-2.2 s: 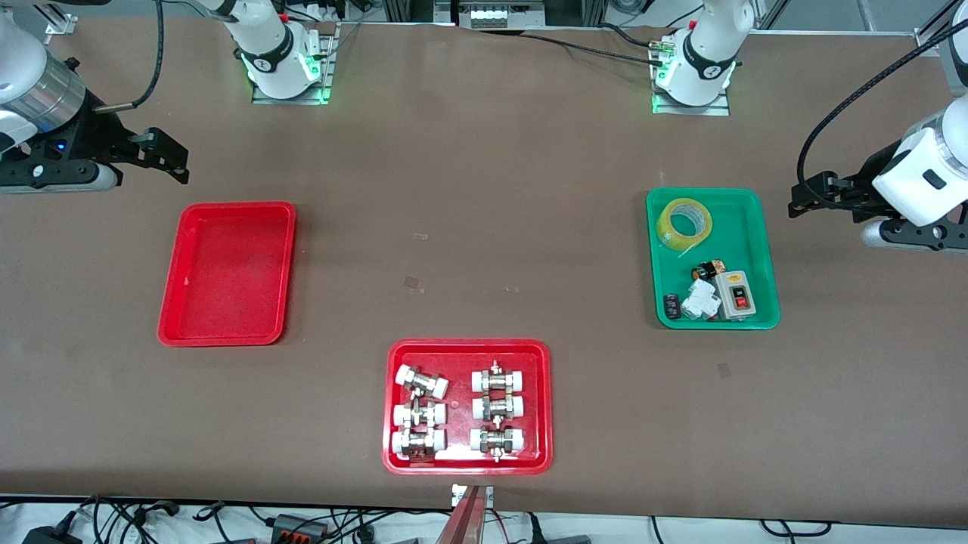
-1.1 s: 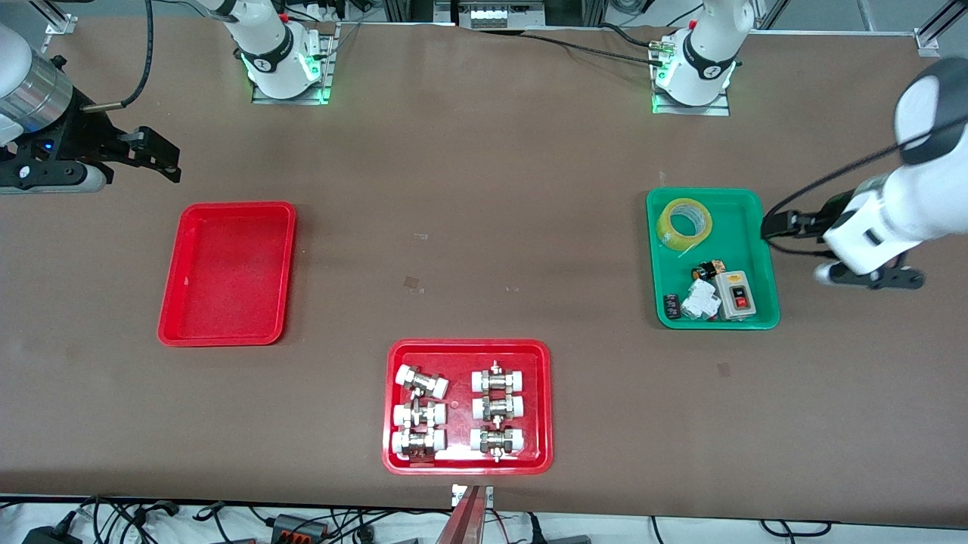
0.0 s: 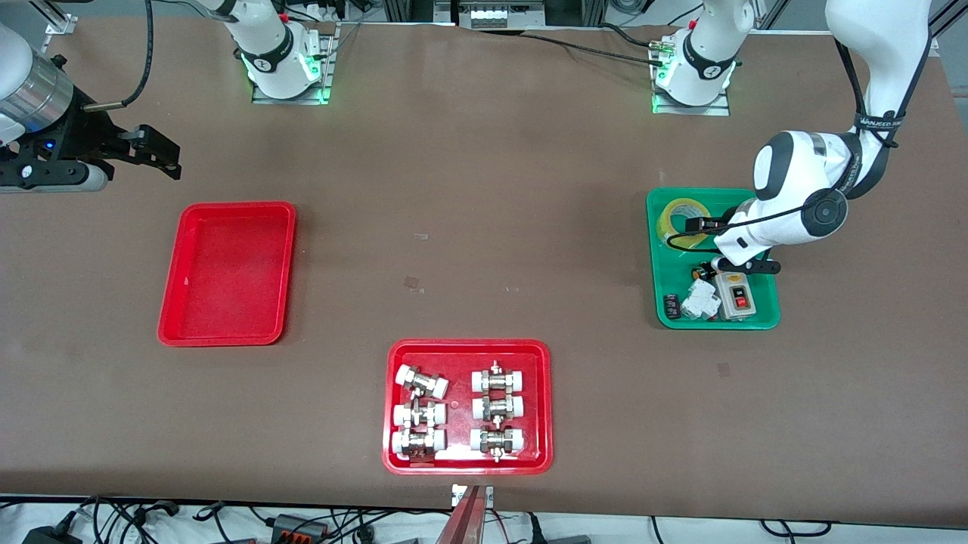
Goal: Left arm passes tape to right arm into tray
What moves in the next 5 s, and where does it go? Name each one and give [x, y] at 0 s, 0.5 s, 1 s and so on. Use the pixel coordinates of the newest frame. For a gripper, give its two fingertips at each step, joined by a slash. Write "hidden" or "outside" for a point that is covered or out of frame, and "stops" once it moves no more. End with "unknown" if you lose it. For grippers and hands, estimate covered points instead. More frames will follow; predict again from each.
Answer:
yellow tape roll: [684, 224] [684, 224] [684, 224] [685, 227] [686, 215] [687, 203] [648, 195] [553, 198] [482, 221] [451, 242] [431, 254]
robot's left gripper: [690, 229]/[727, 232] [686, 229]/[721, 231] [691, 228]/[713, 230] [703, 229]/[712, 230] [707, 223]/[716, 224] [711, 209]/[720, 211] [679, 190]/[688, 192] [563, 195]/[573, 195] [504, 220]/[513, 219] [473, 242]/[482, 242] [445, 251]/[455, 250]
robot's right gripper: [114, 175]/[176, 174] [114, 175]/[176, 174] [114, 175]/[176, 174] [114, 175]/[176, 174] [114, 175]/[176, 174] [114, 175]/[175, 174] [114, 175]/[175, 174] [115, 175]/[176, 175] [166, 199]/[220, 196] [246, 204]/[284, 194] [311, 228]/[335, 215]

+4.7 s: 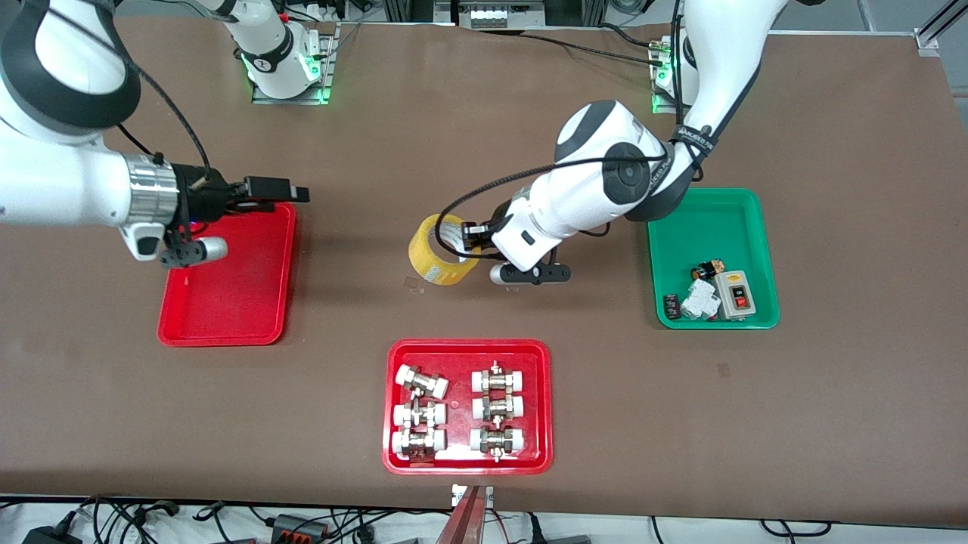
yellow tape roll: [443, 249] [425, 256] [421, 256] [420, 255] [420, 256] [420, 258] [400, 263] [331, 257] [262, 252] [247, 251] [238, 259]
robot's left gripper: [465, 246]/[474, 246] [443, 251]/[453, 251] [441, 249]/[450, 248] [441, 249]/[450, 248] [441, 249]/[451, 248] [439, 251]/[453, 250] [480, 273]/[524, 270] [539, 256]/[586, 264] [624, 240]/[672, 251] [695, 250]/[746, 255] [735, 238]/[793, 244]
robot's right gripper: [276, 206]/[307, 196] [329, 238]/[353, 224] [364, 257]/[389, 240] [380, 265]/[407, 249] [395, 264]/[414, 252] [396, 265]/[413, 253] [385, 267]/[401, 256] [285, 257]/[296, 243] [236, 254]/[244, 241] [228, 252]/[233, 241] [221, 265]/[231, 244]

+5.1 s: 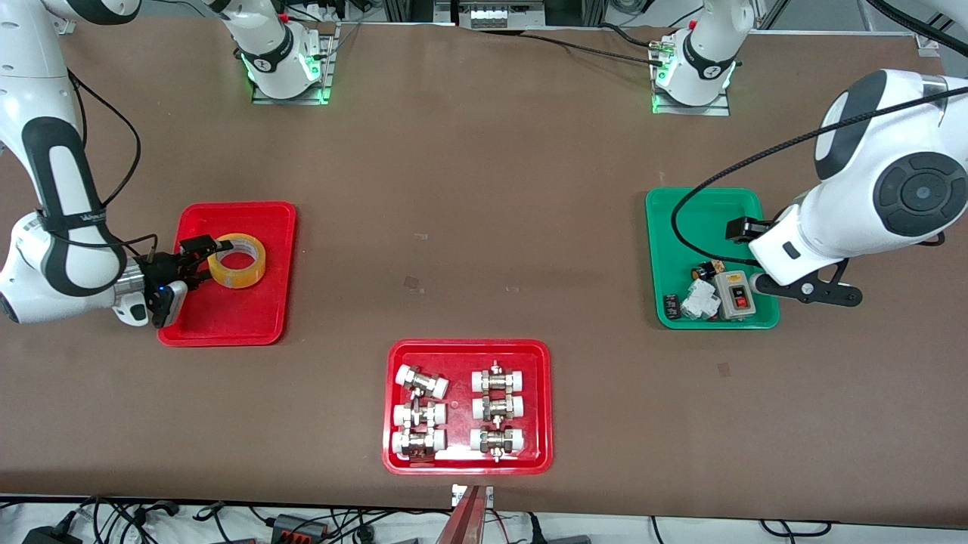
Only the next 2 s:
robot's left gripper: [738, 238]/[796, 246] [746, 242]/[804, 249] [774, 238]/[833, 238] [798, 234]/[860, 229] [796, 217]/[858, 213]
robot's right gripper: [219, 269]/[230, 244] [195, 289]/[214, 255] [159, 264]/[199, 237] [132, 188]/[189, 181] [119, 159]/[178, 156]

